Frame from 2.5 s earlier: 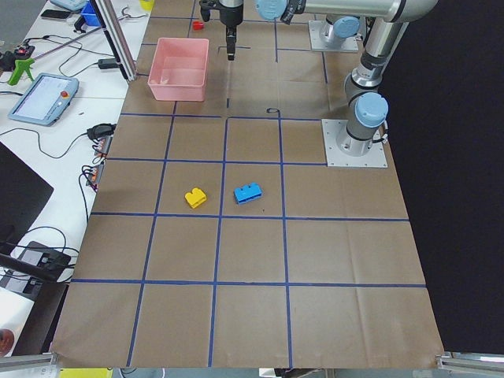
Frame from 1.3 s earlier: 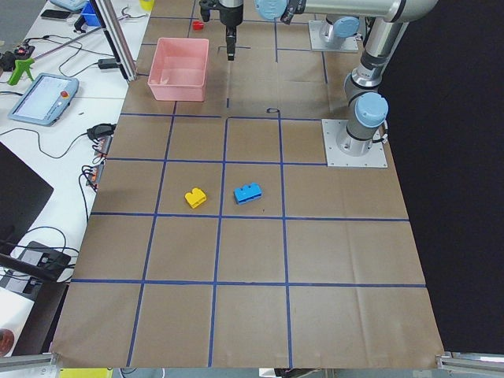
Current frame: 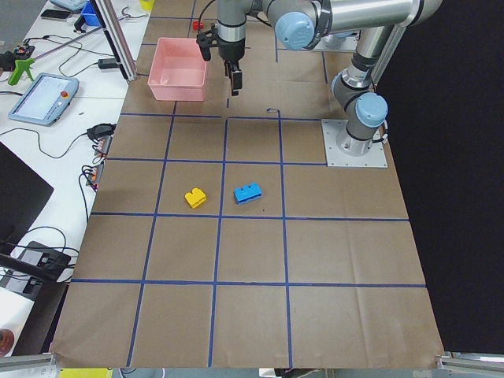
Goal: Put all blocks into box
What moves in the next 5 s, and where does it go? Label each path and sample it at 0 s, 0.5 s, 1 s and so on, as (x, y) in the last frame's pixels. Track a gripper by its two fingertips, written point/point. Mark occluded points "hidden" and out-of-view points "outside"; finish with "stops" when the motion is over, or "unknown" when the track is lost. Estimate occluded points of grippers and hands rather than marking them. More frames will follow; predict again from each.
blue block: (247, 193) (247, 193) (247, 193) (247, 193) (247, 193) (247, 193) (247, 193) (248, 194) (247, 194) (241, 192) (222, 148)
robot's left gripper: (235, 95)/(229, 77) (250, 150)/(238, 130) (255, 165)/(242, 146) (253, 182)/(241, 164) (254, 197)/(241, 180) (253, 203)/(240, 187) (250, 202)/(238, 185) (251, 202)/(239, 186) (248, 201)/(241, 190) (242, 199)/(234, 187) (221, 175)/(214, 162)
robot's right gripper: outside outside outside outside outside outside outside (259, 2)/outside (263, 4)/outside stops

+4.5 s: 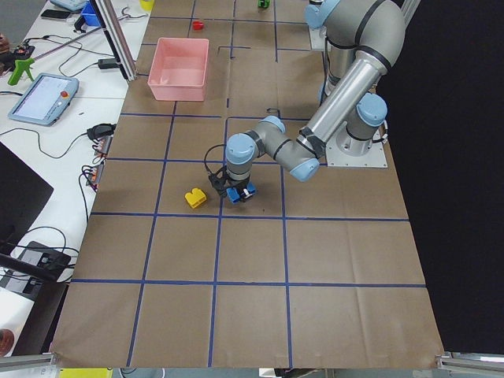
blue block: (241, 192) (221, 146) (200, 99) (192, 73) (191, 58) (186, 69) (182, 84) hidden hidden hidden hidden
green block: (263, 3) (263, 3) (263, 3) hidden hidden hidden hidden hidden hidden (182, 35) (187, 48)
robot's left gripper: (241, 198)/(233, 187) (220, 173)/(213, 160) (194, 114)/(192, 101) (194, 63)/(194, 52) (190, 63)/(191, 53) (183, 72)/(184, 62) (174, 70)/(176, 56) (175, 63)/(177, 48) (175, 92)/(175, 74) (182, 149)/(174, 129) (188, 175)/(174, 159)
robot's right gripper: (264, 6)/outside (264, 6)/outside (265, 6)/(267, 0) (266, 2)/outside outside outside outside outside (202, 10)/(200, 6) (186, 41)/(183, 36) (187, 45)/(184, 39)

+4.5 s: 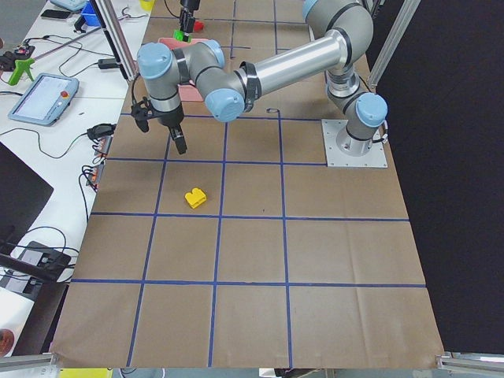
yellow block: (195, 198) (195, 198) (195, 198) (195, 198) (195, 198) (194, 198) (194, 198) (194, 198) (191, 194) (186, 152) (180, 109)
green block: (182, 35) (187, 49) (193, 62) (194, 67) stops
robot's left gripper: (182, 152)/(174, 132) (189, 176)/(174, 160) (203, 187)/(187, 173) (210, 197)/(194, 184) (205, 200)/(189, 187) (203, 202)/(187, 188) (203, 204)/(188, 191) (201, 201)/(191, 192) (200, 196)/(189, 188) (186, 172)/(177, 161) (172, 108)/(168, 96)
robot's right gripper: (186, 41)/(183, 37) (187, 44)/(184, 38) (187, 28)/(183, 20) outside outside (215, 16)/(215, 6) (203, 19)/(200, 10) (198, 23)/(194, 14) (201, 30)/(197, 21) (200, 30)/(197, 24) (198, 26)/(197, 22)

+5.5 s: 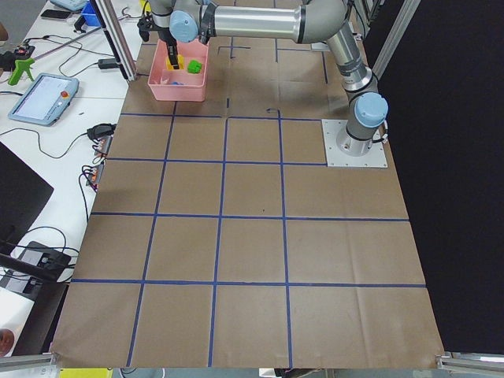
yellow block: (175, 62) (175, 68) (176, 73) (179, 72) (183, 72) stops
red block: hidden hidden hidden hidden hidden hidden (191, 40) (188, 51) (184, 68) (186, 74) (189, 81)
robot's left gripper: (177, 69)/(176, 59) (177, 74)/(176, 65) (178, 78)/(177, 69) (174, 64)/(172, 49) (186, 56)/(185, 41) (215, 58)/(216, 43) (225, 60)/(227, 45) (225, 59)/(226, 43) (225, 59)/(227, 44) stops
robot's right gripper: (211, 0)/outside outside outside outside outside (209, 12)/(209, 9) (194, 37)/(195, 34) (181, 43)/(182, 38) (177, 41)/(179, 32) (178, 39)/(179, 30) (192, 11)/outside

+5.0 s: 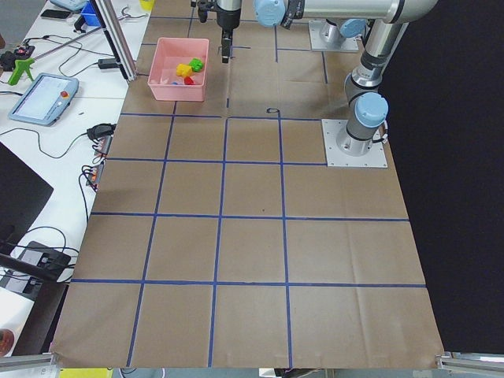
robot's right gripper: (193, 8)/outside outside outside outside outside outside outside stops

